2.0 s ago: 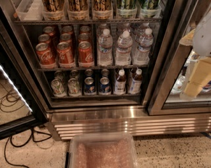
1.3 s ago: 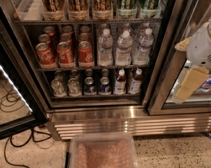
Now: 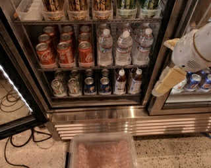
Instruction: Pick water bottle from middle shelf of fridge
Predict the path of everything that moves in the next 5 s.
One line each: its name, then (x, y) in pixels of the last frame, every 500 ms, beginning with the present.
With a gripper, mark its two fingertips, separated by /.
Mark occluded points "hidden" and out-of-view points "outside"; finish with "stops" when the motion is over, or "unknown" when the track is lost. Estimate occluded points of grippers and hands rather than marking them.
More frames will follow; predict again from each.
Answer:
robot gripper with yellow fingers: (155, 94)/(165, 43) (137, 87)/(155, 45) (126, 82)/(149, 44) (120, 78)/(146, 43) (117, 78)/(141, 46) (113, 76)/(135, 51) (111, 71)/(129, 53) (111, 70)/(128, 54) (111, 70)/(128, 53) (110, 68)/(128, 52) (111, 65)/(129, 50)

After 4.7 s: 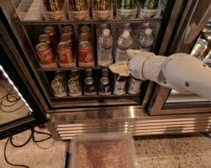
robot gripper with yellow fingers: (110, 67)/(128, 51) (112, 64)/(130, 49) (113, 62)/(134, 46) (114, 61)/(137, 44) (113, 60)/(136, 43) (113, 58)/(135, 42) (112, 55)/(134, 40) (112, 53)/(133, 39) (114, 52)/(132, 40) (115, 51)/(131, 40) (115, 51)/(130, 42)

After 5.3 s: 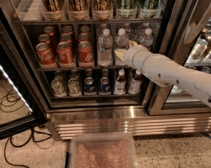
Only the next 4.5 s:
clear water bottle: (121, 47) (124, 49) (128, 50) (131, 45) (141, 36) (153, 24) (156, 21) (146, 31) (135, 44) (127, 53)
second clear water bottle: (124, 38) (124, 39) (124, 40) (124, 45) (125, 47) stops
robot gripper with yellow fingers: (115, 51)/(130, 42) (118, 52)/(133, 43) (121, 53)/(136, 44) (123, 51)/(140, 42) (132, 40)/(151, 30) (146, 28)/(165, 18) (150, 25)/(168, 14) (140, 36)/(158, 24) (130, 49)/(147, 36) (123, 58)/(139, 44)

